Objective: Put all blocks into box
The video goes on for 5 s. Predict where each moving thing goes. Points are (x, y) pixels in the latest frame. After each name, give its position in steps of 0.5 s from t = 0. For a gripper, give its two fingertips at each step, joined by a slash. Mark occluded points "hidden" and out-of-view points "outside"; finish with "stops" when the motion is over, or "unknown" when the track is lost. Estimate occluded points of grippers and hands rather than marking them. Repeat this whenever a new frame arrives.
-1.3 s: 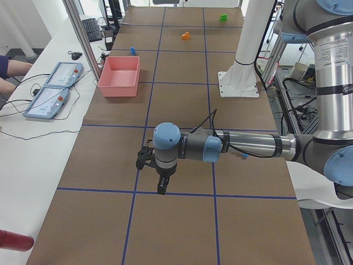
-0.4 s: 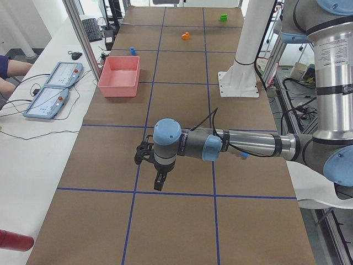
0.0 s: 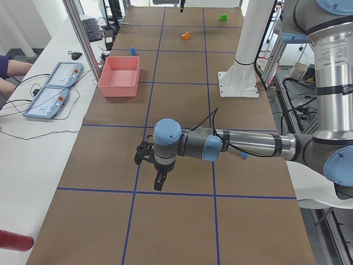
orange block: (186, 36) (186, 36) (186, 36) (186, 36) (183, 35) (174, 36) (155, 41) (139, 48) (124, 56) (123, 60) (124, 66)
robot's left gripper: (160, 187)/(166, 169) (159, 187)/(166, 169) (159, 187)/(166, 169) (159, 187)/(166, 168) (159, 187)/(166, 168) (159, 187)/(166, 168) (159, 185)/(166, 167) (159, 184)/(166, 165) (159, 183)/(166, 164) (159, 180)/(166, 162) (153, 171)/(161, 154)
robot's right gripper: (182, 12)/(183, 8) (183, 27)/(185, 23) (184, 34)/(186, 30) (185, 37)/(187, 33) (185, 36)/(186, 34) (175, 33)/(176, 32) (157, 39)/(158, 37) (135, 48)/(137, 46) (125, 56)/(126, 53) (123, 60)/(125, 57) (122, 58)/(126, 52)

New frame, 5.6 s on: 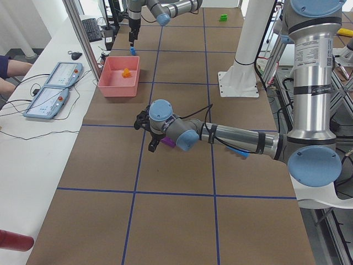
purple block: (169, 142) (169, 142) (169, 142) (169, 142) (164, 128) (159, 111) (153, 88) (140, 73) (136, 75) (133, 79) (131, 84)
robot's left gripper: (153, 149)/(161, 134) (159, 142)/(167, 130) (164, 143)/(172, 132) (167, 145)/(173, 136) (169, 142)/(172, 138) (164, 121)/(165, 117) (156, 90)/(156, 85) (143, 74)/(143, 70) (128, 75)/(127, 72) (125, 76)/(124, 70) (131, 75)/(131, 64)
robot's right gripper: (132, 45)/(136, 39) (155, 32)/(157, 26) (164, 28)/(164, 22) (164, 28)/(165, 22) (164, 28)/(165, 22) (164, 29)/(164, 22) (163, 29)/(164, 23) (163, 29)/(163, 23) stops

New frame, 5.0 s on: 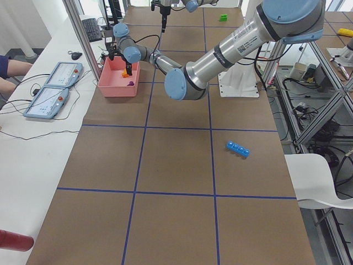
small blue block: hidden hidden (133, 51) (133, 51) (133, 51) (131, 50) (127, 48) (124, 45) (120, 51) (118, 64) (115, 76)
robot's left gripper: (131, 76)/(131, 65) (140, 89)/(141, 77) (153, 105)/(157, 93) (156, 106)/(160, 93) stops
robot's right gripper: (163, 32)/(164, 25) (161, 33)/(161, 27) (147, 43)/(147, 36) (135, 48)/(135, 41) (132, 50)/(132, 43) (133, 52)/(134, 47) (133, 52)/(133, 48) (127, 47)/(128, 44) (118, 43)/(120, 41) (115, 49)/(118, 48) (116, 51)/(122, 48)

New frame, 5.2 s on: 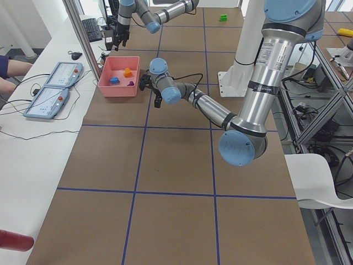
long blue block: hidden hidden (238, 149) (238, 149) (238, 149) (238, 149) (238, 149) (236, 146) (220, 129) (203, 111) (184, 94)
robot's left gripper: (159, 107)/(163, 94) (175, 116)/(179, 103) (196, 130)/(200, 118) (210, 141)/(215, 130) (220, 146)/(225, 135) (230, 148)/(236, 137) (233, 151)/(239, 140) (235, 148)/(237, 143) (224, 138)/(226, 133) (203, 115)/(204, 111) (178, 91)/(178, 87)
robot's right gripper: (117, 49)/(124, 45) (131, 39)/(136, 34) (148, 26)/(150, 20) (168, 14)/(168, 8) (183, 7)/(182, 0) (192, 4)/outside (194, 3)/outside (194, 3)/outside (191, 6)/(189, 0) (189, 8)/(187, 3) (190, 5)/(188, 0)

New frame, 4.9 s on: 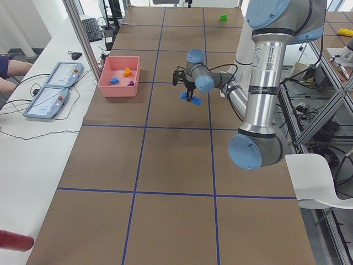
long blue block: (191, 98) (163, 82) (135, 66) (128, 68) (128, 76) (129, 83) stops
robot's left gripper: (184, 97)/(184, 92) (159, 78)/(159, 74) (133, 67)/(132, 63) (121, 64)/(120, 60) (129, 65)/(127, 56) (143, 90)/(146, 80) (145, 129)/(154, 119) (145, 143)/(156, 132) (144, 160)/(156, 148) stops
robot's right gripper: (190, 6)/(187, 1) (193, 3)/outside (197, 2)/outside (201, 2)/outside (205, 3)/outside (209, 6)/(208, 1) (215, 8)/(213, 3) (220, 11)/(219, 6) (219, 12)/(217, 8) (217, 15)/(214, 11) (214, 18)/(211, 13)

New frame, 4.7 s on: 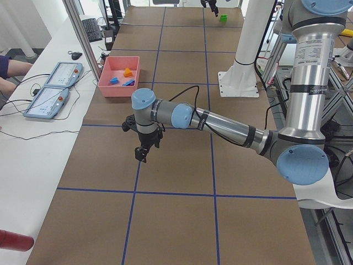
robot's right gripper: (217, 16)/(214, 11) (214, 19)/(211, 14) (218, 19)/(215, 15) (220, 21)/(218, 17) (223, 19)/(220, 14) (223, 19)/(220, 15) (223, 19)/(221, 16) (223, 19)/(222, 17) (224, 18)/(222, 16) (223, 14)/(222, 13) (218, 14)/(217, 13)

